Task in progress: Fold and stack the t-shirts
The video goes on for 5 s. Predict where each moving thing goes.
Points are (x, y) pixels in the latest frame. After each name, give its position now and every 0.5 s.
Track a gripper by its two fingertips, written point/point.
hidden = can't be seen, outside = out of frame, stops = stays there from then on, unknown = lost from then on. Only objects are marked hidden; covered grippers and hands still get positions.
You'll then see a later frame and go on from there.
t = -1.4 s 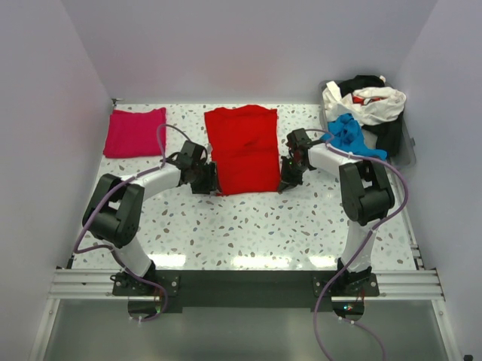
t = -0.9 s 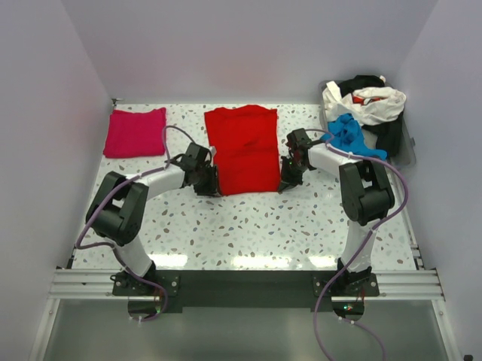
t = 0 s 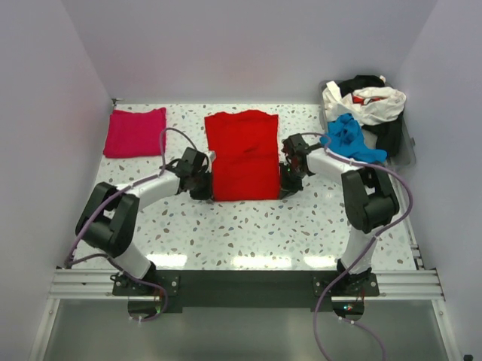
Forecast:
red t-shirt: (243, 156) (246, 174) (247, 172) (249, 168) (249, 163) (249, 160) (249, 159) (249, 159) (249, 159) (250, 159) (253, 159)
robot's left gripper: (214, 200)/(214, 200) (214, 212)/(214, 212) (219, 192)/(219, 192) (217, 164)/(217, 164) (215, 155)/(215, 155) (203, 133)/(223, 128) (198, 157)/(218, 152) (205, 173)/(222, 166) (208, 172)/(223, 163) (211, 166)/(225, 156) (237, 163)/(248, 157)
robot's right gripper: (279, 197)/(280, 197) (283, 209)/(283, 209) (279, 175)/(280, 175) (281, 148)/(281, 148) (274, 140)/(274, 140) (267, 119)/(286, 123) (265, 132)/(283, 135) (248, 156)/(265, 158) (251, 164)/(268, 166) stops

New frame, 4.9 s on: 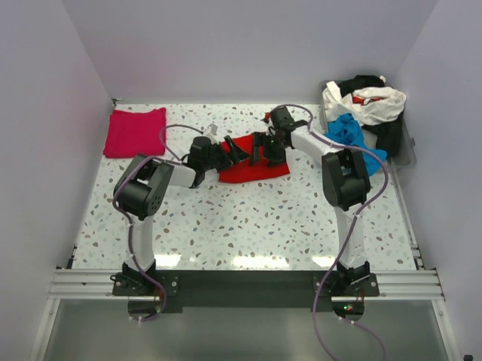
red t-shirt: (253, 159) (249, 156) (221, 148) (197, 136) (165, 126) (147, 118) (139, 121) (137, 130) stops
robot's left gripper: (236, 164)/(249, 156) (238, 162)/(239, 161) (204, 146)/(205, 146) (187, 128)/(188, 128) (153, 119)/(154, 119) (136, 104)/(137, 104) (125, 110)/(125, 110) (94, 121)/(118, 115) (110, 125)/(137, 120) (180, 149)/(206, 150) (196, 158)/(222, 159)
robot's right gripper: (251, 164)/(268, 166) (252, 165)/(269, 167) (254, 167)/(273, 168) (257, 175)/(275, 177) (257, 180)/(275, 181) (258, 183)/(276, 184) (258, 183)/(276, 184) (258, 183)/(276, 184) (261, 176)/(280, 176) (265, 166)/(285, 165) (268, 170)/(288, 170)

